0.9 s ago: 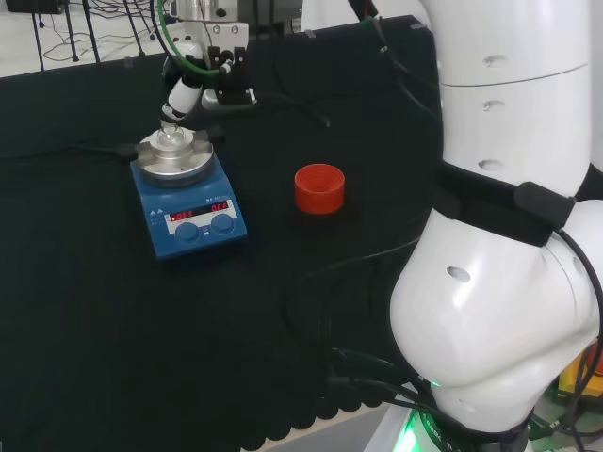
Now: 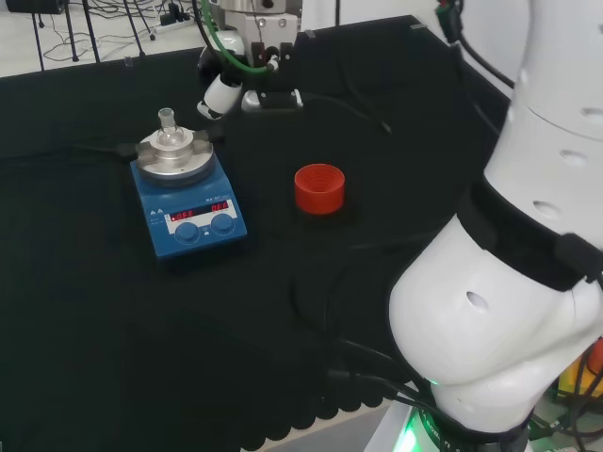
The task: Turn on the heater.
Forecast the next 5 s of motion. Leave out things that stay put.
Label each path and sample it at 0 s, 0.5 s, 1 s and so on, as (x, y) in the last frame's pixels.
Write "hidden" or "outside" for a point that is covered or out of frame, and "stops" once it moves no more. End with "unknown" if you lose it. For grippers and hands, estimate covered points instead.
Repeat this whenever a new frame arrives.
robot's hand: (200, 102) (235, 137) (240, 151) (236, 155) (234, 185) (231, 197) (225, 203) (220, 208) (220, 213) stops

